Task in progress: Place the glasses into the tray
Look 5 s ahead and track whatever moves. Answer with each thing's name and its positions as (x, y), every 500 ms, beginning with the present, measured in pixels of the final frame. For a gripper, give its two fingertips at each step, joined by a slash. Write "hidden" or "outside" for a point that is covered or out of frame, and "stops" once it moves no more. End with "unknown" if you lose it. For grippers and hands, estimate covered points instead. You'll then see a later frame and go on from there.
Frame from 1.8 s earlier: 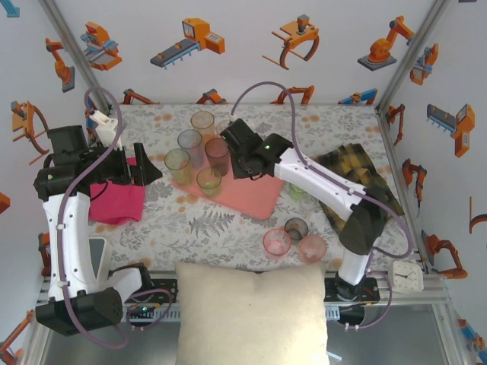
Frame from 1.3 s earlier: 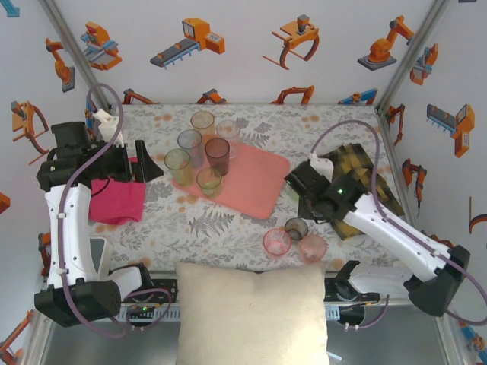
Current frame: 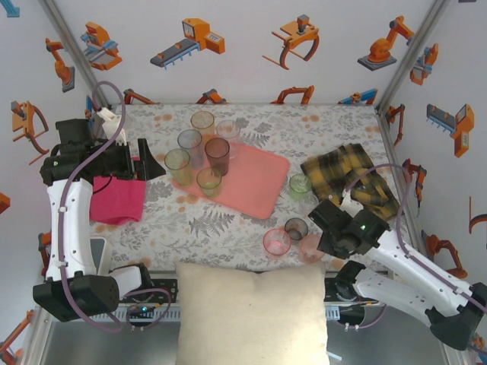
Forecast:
pale pink glass: (311, 249) (314, 249) (316, 249) (318, 242) (320, 225) (323, 208) (288, 168) (267, 155) (252, 149) stops
robot's right gripper: (328, 236)/(338, 239) (330, 239)/(336, 241) (333, 239)/(334, 239) (339, 238)/(339, 238) (346, 223)/(346, 223) (343, 196)/(343, 196) (308, 153)/(308, 153) (279, 136)/(279, 136) (266, 138)/(266, 138) stops

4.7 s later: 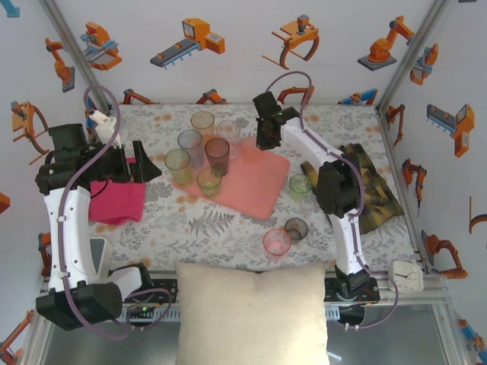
robot's right gripper: (265, 137)/(265, 137) (266, 138)/(266, 138) (265, 135)/(266, 135) (266, 135)/(267, 135) (266, 135)/(268, 135) (265, 136)/(268, 137) (264, 138)/(268, 138) (262, 138)/(269, 139) (275, 128)/(283, 129) (304, 173)/(312, 174) (316, 183)/(325, 185)

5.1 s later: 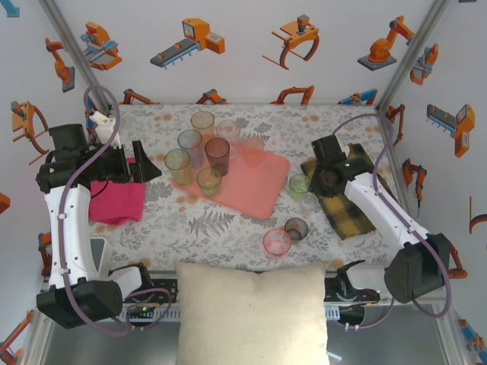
small green glass: (299, 186) (299, 186) (299, 186) (301, 186) (301, 185) (301, 181) (303, 177) (306, 171) (308, 168) (286, 164) (269, 165)
robot's right gripper: (318, 179)/(326, 182) (316, 174)/(324, 176) (312, 173)/(320, 175) (313, 175)/(318, 176) (315, 174)/(317, 174) (316, 171)/(316, 171) (318, 164)/(318, 164) (321, 160)/(321, 160) (324, 159)/(324, 159) (303, 148)/(303, 148) (273, 158)/(273, 158)

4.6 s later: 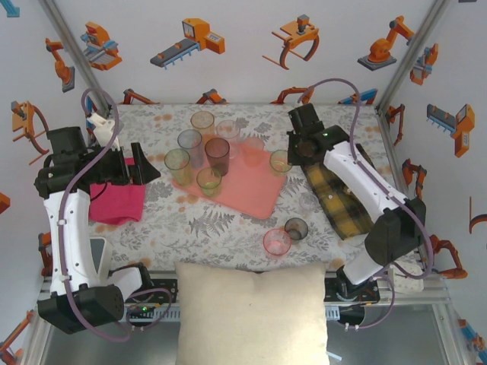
small green glass: (280, 163) (266, 166) (252, 168) (246, 170) stops
robot's right gripper: (294, 151)/(294, 151) (270, 158)/(270, 158) (260, 157)/(260, 157) (257, 156)/(257, 156) (255, 157)/(256, 157) (254, 158)/(256, 158) (253, 157)/(257, 157) (252, 158)/(259, 157) (256, 149)/(264, 148) (274, 165)/(281, 165) (277, 196)/(285, 194)

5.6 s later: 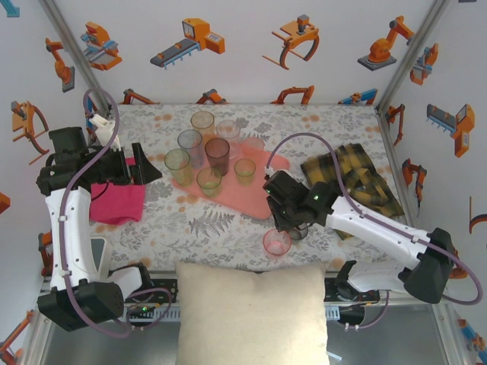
robot's right gripper: (274, 213)/(282, 211) (276, 220)/(284, 216) (274, 221)/(282, 217) (272, 219)/(280, 215) (270, 218)/(278, 213) (270, 219)/(278, 214) (270, 219)/(278, 214) (270, 220)/(278, 215) (270, 223)/(278, 217) (270, 225)/(276, 220) (271, 221)/(272, 221)

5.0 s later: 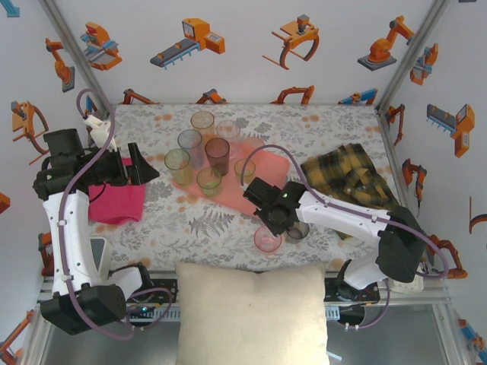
red-rimmed glass: (268, 240) (267, 240) (264, 234) (255, 219) (246, 203) (240, 194) (237, 195) stops
robot's right gripper: (271, 221)/(272, 221) (271, 221)/(271, 221) (269, 215)/(269, 215) (264, 195)/(264, 195) (249, 179)/(249, 179) (248, 178)/(248, 178) stops

